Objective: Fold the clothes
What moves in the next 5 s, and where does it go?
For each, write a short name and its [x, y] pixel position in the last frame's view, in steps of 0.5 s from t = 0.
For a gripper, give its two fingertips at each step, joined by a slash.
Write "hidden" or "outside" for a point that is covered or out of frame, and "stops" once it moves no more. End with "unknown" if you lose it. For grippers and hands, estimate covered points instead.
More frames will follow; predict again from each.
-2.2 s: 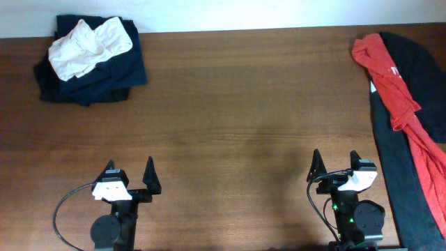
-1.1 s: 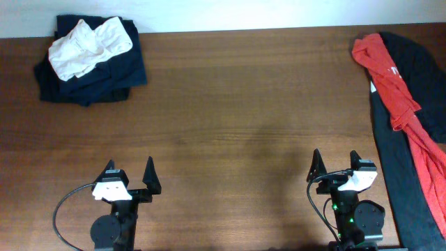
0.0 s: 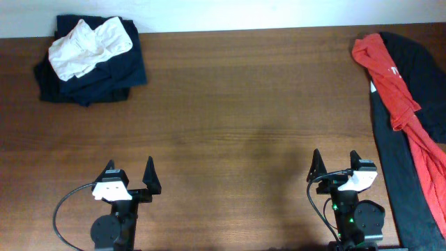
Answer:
red T-shirt: [408, 119] [408, 119] [408, 119] [408, 119] [408, 119] [408, 119] [408, 119] [409, 118] [409, 118] [409, 117] [346, 123]
robot's right gripper: [317, 150]/[351, 152] [317, 150]/[351, 152] [317, 150]/[351, 152] [317, 150]/[351, 152] [313, 147]/[346, 142] [332, 132]/[371, 127] [380, 70]/[424, 78] [403, 87]/[436, 102] [405, 98]/[427, 112] [414, 99]/[417, 101] [376, 44]/[376, 44]

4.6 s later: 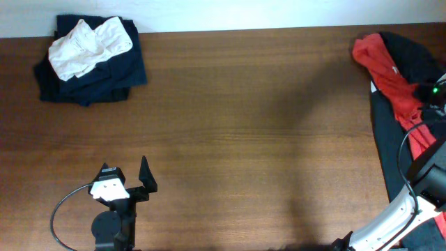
red T-shirt: [409, 117] [330, 124] [251, 131] [236, 132] stops
robot's left gripper: [105, 166]/[140, 157] [114, 163]/[149, 158] [128, 160]/[162, 162] [130, 173]/[167, 183] [136, 132]/[168, 135] [116, 161]/[147, 153] [114, 152]/[134, 148] [118, 158]/[140, 153] [132, 166]/[132, 166] [113, 150]/[127, 145] [120, 163]/[138, 160]
robot's right gripper: [420, 93]/[422, 94] [327, 30]/[327, 30] [156, 87]/[171, 80] [246, 42]/[274, 50] [279, 70]/[313, 79] [287, 80]/[324, 87] [288, 81]/[324, 88] [287, 78]/[324, 85] [287, 79]/[324, 86] [314, 85]/[351, 97] [314, 85]/[351, 97]

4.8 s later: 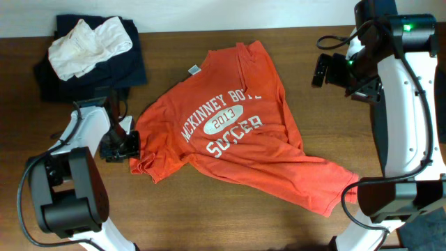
red T-shirt: [236, 132] [232, 133] [214, 138] [191, 143] [181, 145] [182, 145] [183, 145] [194, 125] [196, 126] [198, 126] [192, 126]
robot's left gripper: [123, 161]/[138, 158] [133, 163]/[133, 163] [77, 167]/[77, 167] [56, 173]/[56, 173] [61, 175]/[61, 175] [64, 175]/[64, 175] [64, 174]/[64, 174] [58, 140]/[58, 140] [78, 130]/[78, 130] stops
robot's right gripper: [314, 85]/[351, 97] [317, 85]/[350, 96] [342, 79]/[381, 96] [309, 139]/[342, 154] [273, 180]/[310, 187] [269, 199]/[298, 211] [280, 206]/[286, 209] [310, 145]/[311, 146] [283, 154]/[312, 161] [280, 164]/[304, 169] [283, 166]/[296, 169]

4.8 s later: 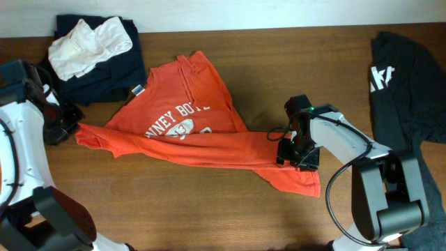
red T-shirt: [198, 126] [184, 126] [170, 125] [165, 124] [198, 121] [230, 117] [237, 116] stops
robot's left gripper: [78, 130]/[78, 130] [78, 130]/[78, 130] [37, 107]/[37, 107] outside [53, 41]/[53, 41] [132, 40]/[132, 40] [137, 45]/[137, 45] [137, 47]/[137, 47] [137, 47]/[137, 47] [137, 50]/[138, 49] [137, 73]/[158, 65]
robot's right gripper: [280, 165]/[300, 170] [294, 171]/[294, 171] [333, 89]/[333, 89] outside [377, 31]/[377, 31] [363, 24]/[363, 24] [316, 63]/[330, 70] [311, 69]/[331, 76] [318, 67]/[333, 71] [317, 74]/[326, 76] [322, 79]/[324, 79]

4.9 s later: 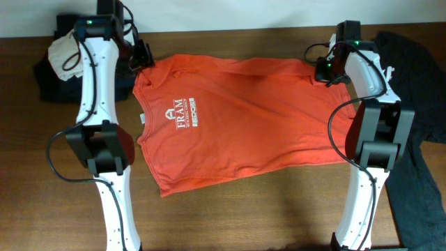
red T-shirt: [237, 119] [237, 119] [237, 119] [237, 119] [237, 119] [240, 120] [246, 123] [250, 123] [249, 128] stops
robot's left gripper: [136, 74]/[154, 66] [137, 80]/[154, 77] [142, 71]/[155, 69] [141, 73]/[154, 70] [143, 69]/[152, 67] [134, 54]/[134, 54] [145, 80]/[145, 80] [153, 79]/[153, 79] [159, 91]/[159, 91] [146, 113]/[155, 109] [160, 104]/[172, 100]
robot's right gripper: [322, 78]/[324, 78] [322, 84]/[323, 84] [322, 86]/[323, 86] [321, 87]/[322, 87] [321, 88]/[321, 89] [344, 64]/[344, 64] [363, 72]/[363, 72] [371, 43]/[371, 43] [370, 59]/[371, 59] [359, 62]/[370, 65] [340, 68]/[366, 77]

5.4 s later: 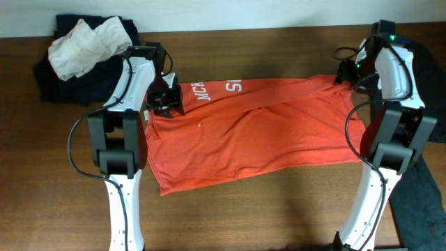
red T-shirt: [247, 130] [241, 131] [235, 131] [234, 131] [233, 132] [237, 135] [235, 136] [227, 140] [224, 141] stops
robot's left gripper: [172, 116]/[183, 113] [156, 121]/[168, 118] [150, 122]/[162, 118] [150, 122]/[162, 119] [128, 132]/[140, 127] [126, 133]/[135, 129] [171, 120]/[171, 120] [142, 134]/[142, 134] [117, 94]/[148, 85] [93, 171]/[129, 153] [106, 202]/[132, 182]
robot's right gripper: [335, 84]/[356, 91] [347, 91]/[347, 91] [336, 87]/[347, 91] [332, 93]/[332, 93] [346, 99]/[346, 99] [349, 104]/[378, 114] [314, 93]/[317, 94] [319, 100]/[319, 100] [345, 58]/[362, 68] [339, 105]/[378, 119] [332, 117]/[368, 130]

